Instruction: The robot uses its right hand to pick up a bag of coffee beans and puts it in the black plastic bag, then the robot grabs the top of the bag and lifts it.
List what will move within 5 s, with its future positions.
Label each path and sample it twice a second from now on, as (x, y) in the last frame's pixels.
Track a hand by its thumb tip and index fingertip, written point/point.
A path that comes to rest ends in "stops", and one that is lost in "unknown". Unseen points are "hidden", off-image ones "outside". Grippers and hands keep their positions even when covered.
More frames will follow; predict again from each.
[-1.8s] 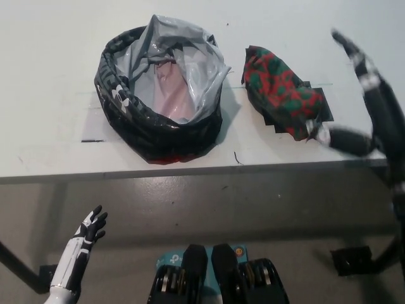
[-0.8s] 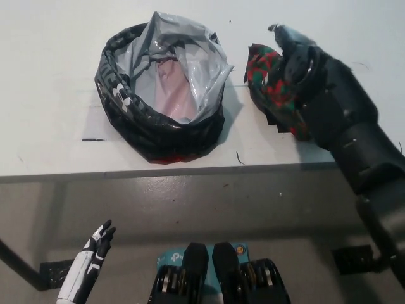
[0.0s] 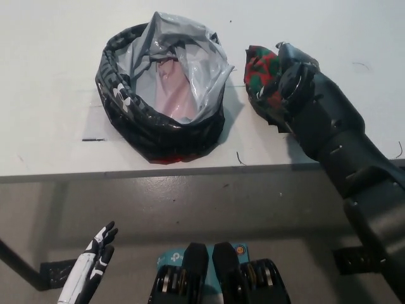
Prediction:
red and green coffee bean bag: (283, 92) (282, 95) (286, 94) (297, 96) (308, 93) (315, 89) (292, 85) (280, 33) (280, 9) (233, 13) (178, 19)
left robot hand: (112, 248)/(113, 222) (111, 247)/(112, 222) (111, 244)/(113, 220) (111, 241)/(113, 217) (111, 242)/(113, 218) (112, 244)/(113, 220) (111, 244)/(113, 221) (111, 244)/(113, 221) (112, 246)/(114, 222) (116, 248)/(118, 224) (120, 248)/(121, 224)
right robot hand: (258, 97)/(277, 46) (257, 104)/(282, 63) (266, 102)/(291, 69) (284, 92)/(313, 75) (307, 80)/(328, 78) (327, 69)/(337, 79) (310, 72)/(306, 73) (304, 18)/(296, 27) (294, 0)/(292, 0) (239, 0)/(246, 0) (185, 0)/(193, 0)

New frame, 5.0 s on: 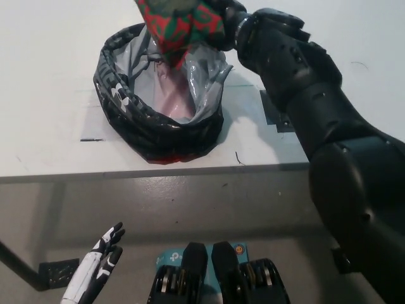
red and green coffee bean bag: (178, 19) (172, 30) (180, 46) (184, 49) (184, 49) (167, 55) (154, 81) (153, 87) stops
left robot hand: (120, 248)/(121, 224) (125, 246)/(125, 220) (129, 241)/(129, 215) (132, 238)/(132, 211) (136, 237)/(137, 210) (144, 241)/(147, 213) (150, 243)/(153, 214) (150, 242)/(155, 212) (152, 244)/(155, 213) (154, 245)/(156, 215) (155, 245)/(158, 214)
right robot hand: (185, 0)/(193, 0) (173, 0)/(187, 0) (178, 22)/(192, 7) (178, 25)/(191, 6) (177, 26)/(189, 6) (162, 26)/(172, 4) (152, 29)/(168, 1) (171, 27)/(192, 0) (194, 50)/(213, 8) (200, 75)/(217, 25) (199, 87)/(219, 44)

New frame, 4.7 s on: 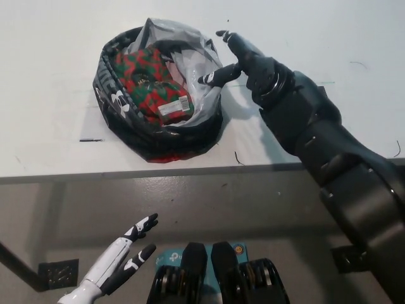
red and green coffee bean bag: (153, 87) (154, 87) (149, 89) (148, 89) (147, 89) (161, 73) (165, 71) (167, 70) hidden hidden (151, 39)
black plastic bag: (159, 91) (159, 91) (158, 92) (156, 92) (157, 91) (175, 65) (177, 62) (182, 37) (174, 1) (176, 8) (168, 32)
left robot hand: (154, 246)/(157, 215) (156, 245)/(158, 214) (156, 243)/(159, 211) (158, 240)/(160, 208) (161, 239)/(163, 207) (163, 239)/(165, 206) (164, 240)/(165, 207) (165, 241)/(166, 208) (167, 244)/(169, 211) (170, 246)/(172, 213) (174, 248)/(176, 215)
right robot hand: (198, 80)/(216, 33) (199, 91)/(220, 51) (195, 85)/(217, 71) (202, 66)/(211, 65) (198, 56)/(208, 56) (187, 0)/(196, 0) (188, 0)/(197, 0) (189, 0)/(198, 0) outside outside outside

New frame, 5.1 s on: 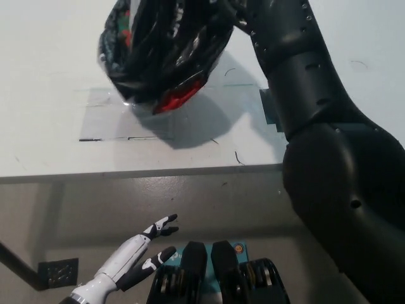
red and green coffee bean bag: (151, 39) (128, 42) (99, 67) (101, 100) (99, 105) stops
black plastic bag: (166, 38) (144, 44) (119, 61) (116, 88) (116, 100) stops
left robot hand: (175, 249)/(177, 216) (182, 255)/(184, 223) (190, 258)/(195, 225) (196, 256)/(200, 223) (198, 251)/(202, 218) (199, 250)/(202, 218) (200, 253)/(202, 220) (198, 257)/(199, 224) (191, 252)/(192, 224) (182, 242)/(181, 216) (167, 246)/(166, 221)
right robot hand: outside outside (114, 0)/(123, 0) (114, 0)/(123, 0) (142, 42)/(162, 31) (156, 56)/(178, 32) outside outside (318, 119)/(340, 61) (322, 173)/(353, 109) (310, 256)/(339, 192)

